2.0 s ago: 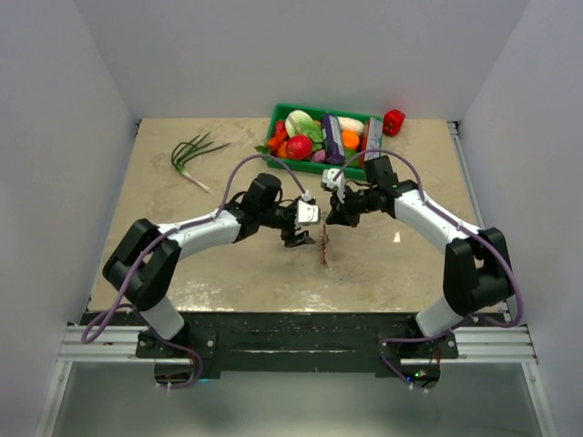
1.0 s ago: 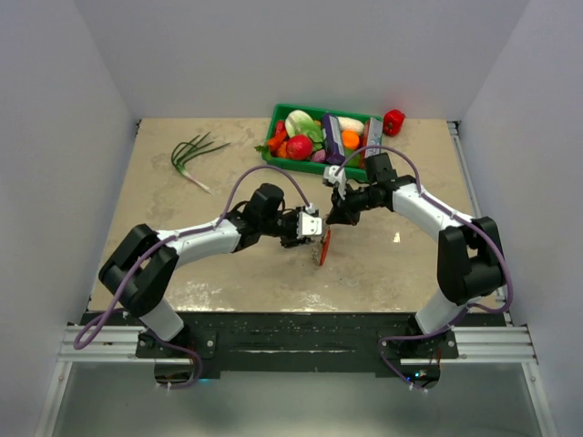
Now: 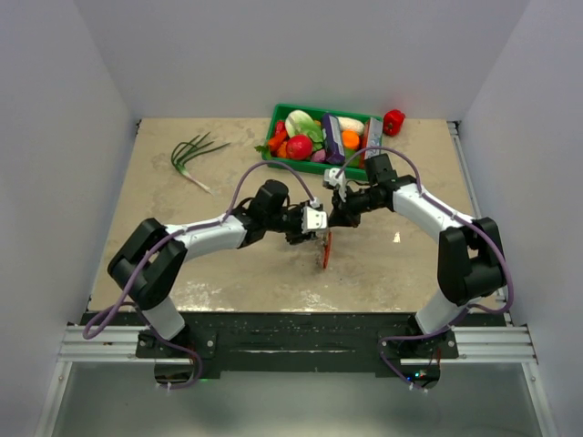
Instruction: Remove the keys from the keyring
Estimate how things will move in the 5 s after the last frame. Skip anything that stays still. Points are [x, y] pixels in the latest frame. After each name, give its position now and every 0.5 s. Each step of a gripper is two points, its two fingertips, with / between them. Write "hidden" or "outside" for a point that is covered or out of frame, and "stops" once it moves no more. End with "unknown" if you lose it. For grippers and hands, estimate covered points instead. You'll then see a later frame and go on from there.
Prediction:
metal key holder with red handle: [325, 245] [329, 244] [325, 245] [327, 243] [328, 240] [331, 231] [327, 219] [309, 235] [314, 241] [336, 228] [321, 254]
key with black tag: [322, 245] [327, 242] [325, 242] hidden hidden hidden [328, 239] [321, 243] [325, 243] [328, 244] [296, 252]
robot's left gripper: [318, 221]/[318, 237] [313, 201]/[318, 218] [316, 215]/[317, 232] [323, 229]/[323, 245] [324, 230]/[324, 246] [323, 215]/[322, 233] [316, 209]/[317, 227] [300, 207]/[302, 225] [289, 205]/[293, 222] [289, 204]/[293, 222] [286, 208]/[289, 226]
robot's right gripper: [327, 224]/[327, 224] [328, 224]/[328, 223] [328, 222]/[328, 222] [327, 220]/[327, 220] [327, 219]/[327, 219] [326, 218]/[326, 218] [338, 194]/[338, 194] [315, 222]/[315, 222] [307, 220]/[307, 220] [322, 206]/[322, 206] [307, 239]/[307, 239]

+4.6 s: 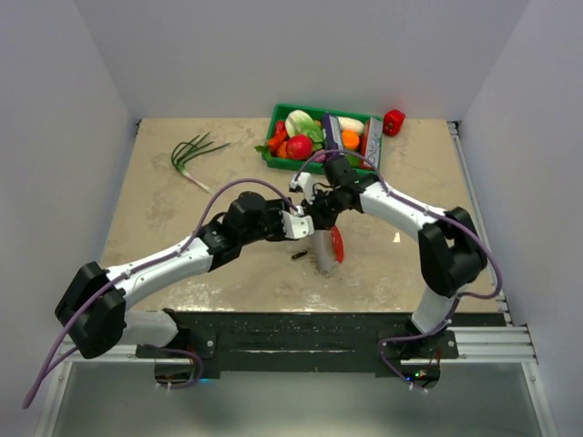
metal key holder with red handle: [328, 249] [319, 257] [322, 249] stops
robot's right gripper: [311, 228]/[311, 228] [305, 236]/[305, 236] [316, 231]/[319, 225] [315, 232]/[316, 226] [308, 234]/[309, 230] [309, 237]/[310, 234] [311, 229]/[312, 226] [315, 239]/[315, 235] [314, 244]/[314, 241] stops

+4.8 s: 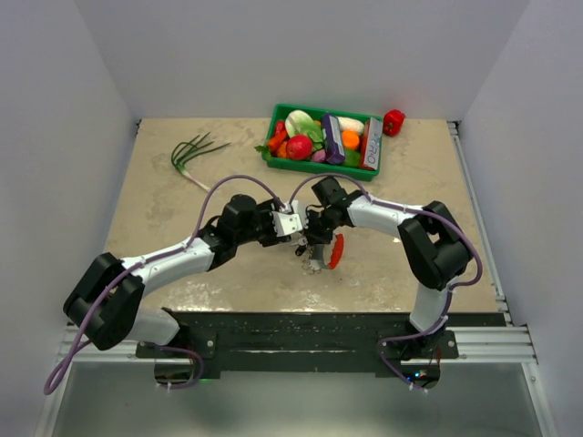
metal key holder with red handle: [324, 251] [322, 249] [319, 247] [317, 245] [319, 244] stops
key with black tag: [301, 249] [305, 243] [310, 237] stops
robot's left gripper: [280, 209]/[286, 229] [287, 204]/[292, 226] [299, 207]/[302, 229] [307, 229]/[307, 240] [309, 228]/[309, 236] [314, 225]/[314, 234] [310, 220]/[311, 229] [312, 223]/[312, 232] [313, 223]/[314, 229] stops
robot's right gripper: [310, 243]/[310, 243] [315, 237]/[315, 236] [314, 235]/[314, 235] [314, 234]/[314, 234] [316, 232]/[316, 232] [318, 231]/[318, 231] stops

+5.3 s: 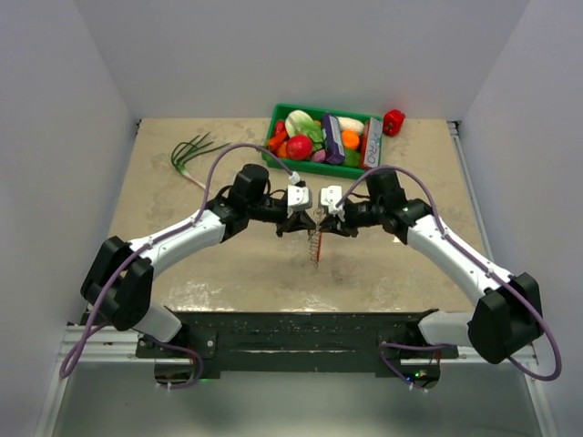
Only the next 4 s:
metal key holder with red handle: [316, 240] [322, 267] [322, 267] [322, 267] [322, 266] [320, 265] [339, 243] [353, 232] [355, 230]
key with black tag: [311, 235] [318, 234] [314, 233] [278, 222] [271, 227] [266, 228] [255, 229] stops
robot's left gripper: [316, 227]/[316, 227] [316, 228]/[316, 228] [313, 226]/[313, 226] [276, 216]/[276, 216] [267, 219]/[267, 219] [264, 220]/[264, 220] [247, 226]/[247, 226] [246, 222]/[246, 224] [228, 195]/[244, 219]
robot's right gripper: [320, 229]/[321, 225] [328, 226]/[328, 220] [326, 235]/[326, 225] [334, 242]/[336, 230] [338, 251]/[340, 238] [338, 244]/[338, 244] [364, 227]/[364, 227] [380, 223]/[385, 217] [386, 206]/[409, 181]

